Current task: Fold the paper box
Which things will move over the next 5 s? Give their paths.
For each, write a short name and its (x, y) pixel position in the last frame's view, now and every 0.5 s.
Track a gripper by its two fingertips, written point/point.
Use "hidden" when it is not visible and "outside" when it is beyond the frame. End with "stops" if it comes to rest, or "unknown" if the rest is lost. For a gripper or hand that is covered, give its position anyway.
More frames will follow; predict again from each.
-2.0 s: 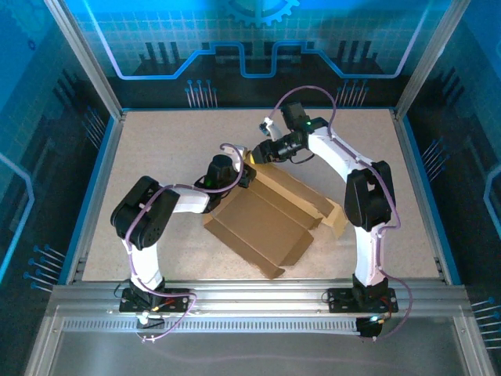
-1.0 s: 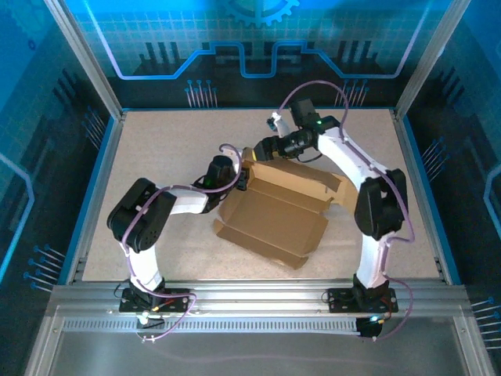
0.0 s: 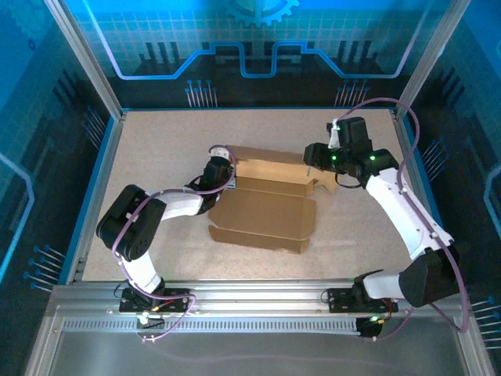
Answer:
robot's right gripper: (308, 155)/(322, 158) (303, 162)/(313, 166) (304, 156)/(315, 161) (301, 153)/(307, 156) (300, 153)/(309, 157) (297, 152)/(311, 158) (347, 143)/(362, 149) (332, 154)/(341, 156) (317, 158)/(325, 156) (304, 165)/(311, 160) (316, 174)/(332, 172)

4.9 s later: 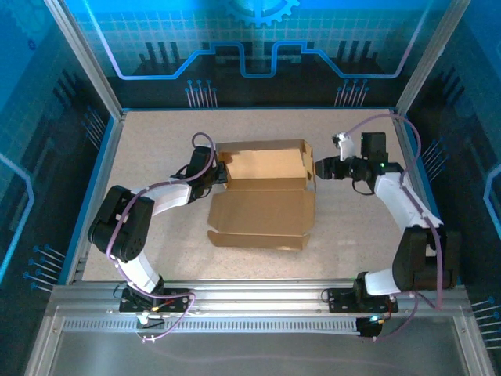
brown cardboard box: (262, 193) (265, 186) (264, 183) (263, 181) (264, 178) (264, 177) (262, 183) (262, 185) (268, 179) (271, 179) (272, 179)
robot's right gripper: (315, 166)/(328, 163) (311, 185)/(326, 185) (319, 193)/(320, 193) (315, 186)/(315, 187) (315, 174)/(323, 181) (322, 139)/(336, 133) (297, 148)/(301, 140) (289, 153)/(295, 146) (293, 142)/(297, 139) (292, 142)/(301, 136) (294, 142)/(304, 136)

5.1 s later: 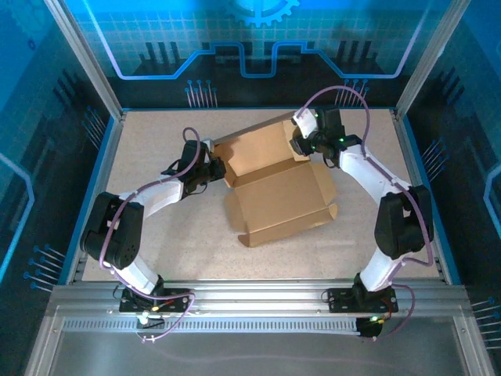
brown cardboard box: (272, 179) (271, 179) (271, 180) (271, 181) (271, 181) (271, 183) (271, 185) stops
robot's right gripper: (293, 141)/(302, 135) (293, 141)/(300, 137) (294, 141)/(300, 137) (297, 137)/(299, 136) (298, 141)/(301, 139) (299, 139)/(300, 139) (294, 145)/(306, 140) (301, 157)/(321, 146) (304, 153)/(319, 144) (293, 137)/(304, 133) (293, 138)/(309, 132)

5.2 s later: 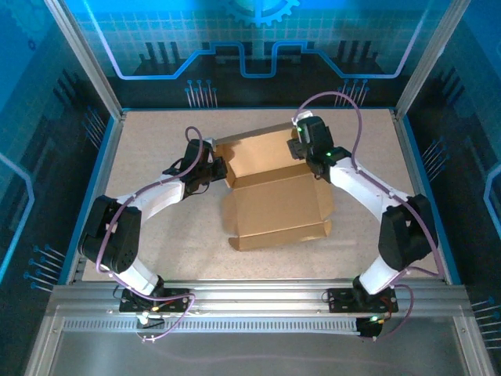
brown cardboard box: (272, 186) (280, 186) (287, 185) (291, 189) (290, 195) (292, 196) (296, 179) (261, 157) (279, 149) (279, 147) (280, 144)
robot's left gripper: (223, 167)/(224, 167) (224, 167)/(225, 167) (210, 170)/(230, 164) (206, 156)/(232, 155) (238, 156)/(255, 163) (245, 165)/(246, 166) (236, 169)/(237, 169) (217, 192)/(226, 190) (242, 192)/(253, 185) (253, 200)/(265, 194) (227, 190)/(248, 181)
robot's right gripper: (297, 142)/(320, 134) (307, 146)/(312, 144) (310, 142)/(313, 141) (293, 141)/(294, 140) (293, 147)/(294, 146) (292, 149)/(294, 146) (288, 137)/(309, 129) (327, 142)/(351, 144) (308, 183)/(332, 189) (291, 188)/(310, 195) (280, 187)/(286, 189)

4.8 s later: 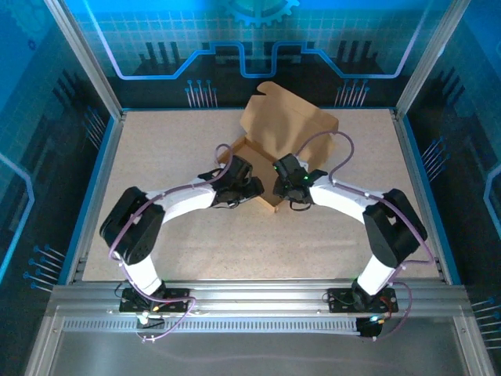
brown cardboard box: (279, 146) (281, 142) (268, 147) (250, 154) (251, 158) (252, 157) (249, 162) stops
robot's left gripper: (241, 197)/(258, 190) (204, 192)/(228, 181) (203, 192)/(227, 181) (201, 191)/(225, 181) (211, 204)/(228, 199) (212, 209)/(224, 206) (214, 210)/(221, 208) (216, 209)/(218, 209) (216, 209)/(218, 208) (206, 202)/(224, 197) (190, 186)/(214, 177)
robot's right gripper: (280, 188)/(292, 192) (277, 188)/(292, 191) (281, 191)/(295, 194) (291, 193)/(294, 193) (293, 191)/(298, 191) (295, 198)/(297, 197) (294, 200)/(301, 199) (297, 200)/(299, 200) (297, 201)/(300, 200) (290, 186)/(311, 182) (297, 142)/(315, 135)

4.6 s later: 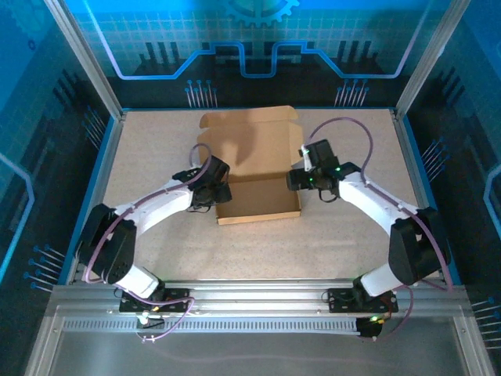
brown cardboard box: (253, 163) (252, 163) (253, 165) (257, 171) (259, 174) (260, 173) (260, 171) stops
robot's left gripper: (203, 200)/(223, 194) (188, 186)/(213, 177) (184, 188)/(209, 179) (184, 189)/(209, 180) (181, 172)/(207, 166) (198, 155)/(213, 157) (203, 163)/(209, 165) (206, 165)/(206, 166) stops
robot's right gripper: (291, 180)/(313, 177) (298, 136)/(314, 128) (291, 124)/(300, 115) (290, 131)/(291, 130) (293, 133)/(294, 133) (295, 133)/(295, 132) (295, 131)/(296, 131) (295, 130)/(295, 129) (295, 136)/(301, 126) (295, 136)/(301, 122) (293, 134)/(296, 123)

